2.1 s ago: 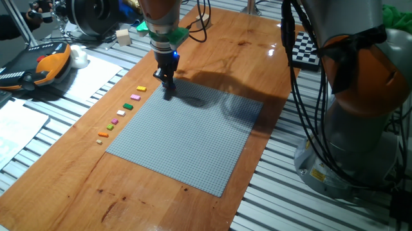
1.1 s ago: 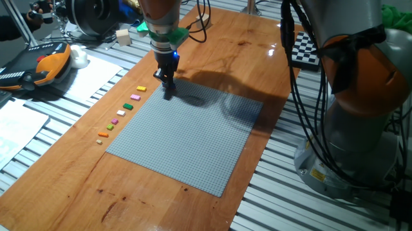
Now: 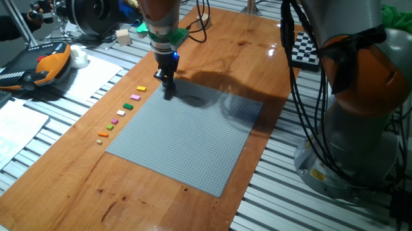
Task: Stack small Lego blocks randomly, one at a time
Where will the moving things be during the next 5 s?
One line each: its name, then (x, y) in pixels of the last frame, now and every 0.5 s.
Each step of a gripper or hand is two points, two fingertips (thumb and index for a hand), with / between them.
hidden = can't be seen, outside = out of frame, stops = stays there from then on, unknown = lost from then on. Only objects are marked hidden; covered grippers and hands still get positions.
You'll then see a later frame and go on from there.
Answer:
gripper: (167, 86)/(170, 83) (168, 86)/(170, 83) (168, 86)/(170, 83) (166, 85)/(170, 81) (166, 81)/(169, 78) (168, 82)/(168, 82) (168, 83)/(168, 83) (168, 82)/(168, 82) (168, 83)/(168, 83) (168, 81)/(168, 81) (159, 73)/(159, 73)

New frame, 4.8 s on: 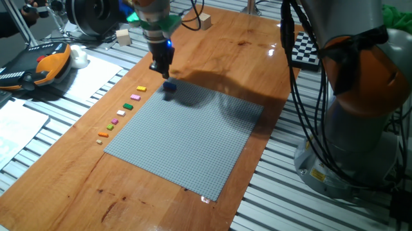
gripper: (164, 76)/(164, 76) (151, 71)/(151, 71) (140, 74)/(143, 69) (133, 77)/(137, 72) (135, 82)/(139, 78) (138, 84)/(140, 81) (138, 85)/(141, 80) (138, 85)/(141, 80) (138, 88)/(141, 83) stops

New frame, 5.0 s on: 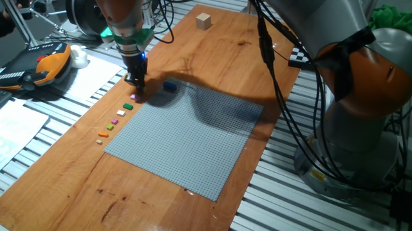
yellow Lego brick: (141, 89) (144, 79) (156, 77) (163, 78) (166, 81) stops
gripper: (139, 88)/(140, 85) (141, 80)/(143, 77) (155, 72)/(157, 69) (161, 78)/(163, 76) (163, 80)/(165, 78) stops

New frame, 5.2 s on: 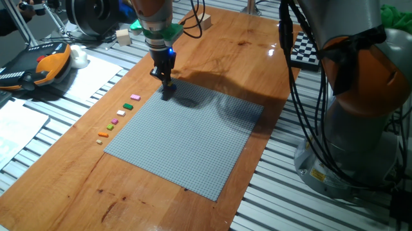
gripper: (164, 83)/(167, 80) (164, 83)/(167, 80) (164, 83)/(167, 80) (164, 83)/(166, 80) (163, 83)/(167, 78) (162, 80)/(164, 77) (164, 80)/(164, 80) (163, 81)/(163, 81) (157, 74)/(157, 74) (145, 73)/(145, 73) (142, 78)/(142, 78)

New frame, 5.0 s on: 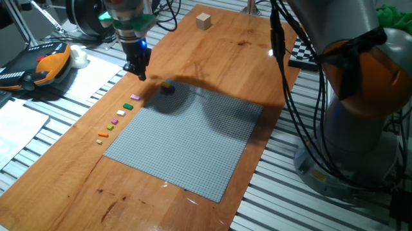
gripper: (142, 78)/(142, 78) (142, 78)/(142, 78) (135, 85)/(140, 80) (132, 93)/(137, 88) (131, 97)/(136, 92) (131, 97)/(136, 92) (132, 97)/(135, 93) (133, 96)/(135, 94) (136, 85)/(136, 85) (133, 90)/(134, 88) (132, 86)/(136, 82)

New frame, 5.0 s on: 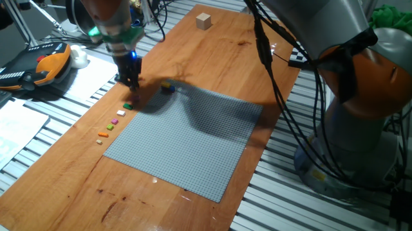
light pink Lego brick: (135, 98) (135, 98) (127, 95) (128, 95) (130, 95) (132, 95) (135, 96) (138, 96) stops
human hand: outside (68, 81)/(73, 83) (121, 94)/(127, 99) (124, 94)/(128, 98) (128, 93)/(130, 98) (131, 92)/(131, 98) outside outside outside outside outside
gripper: (132, 88)/(135, 84) (132, 81)/(137, 77) (134, 78)/(138, 73) (137, 76)/(138, 74) (137, 75)/(139, 73) (137, 75)/(139, 73) (136, 76)/(138, 74) (133, 86)/(137, 80) (132, 89)/(137, 84) (132, 93)/(137, 87) (134, 94)/(139, 89)

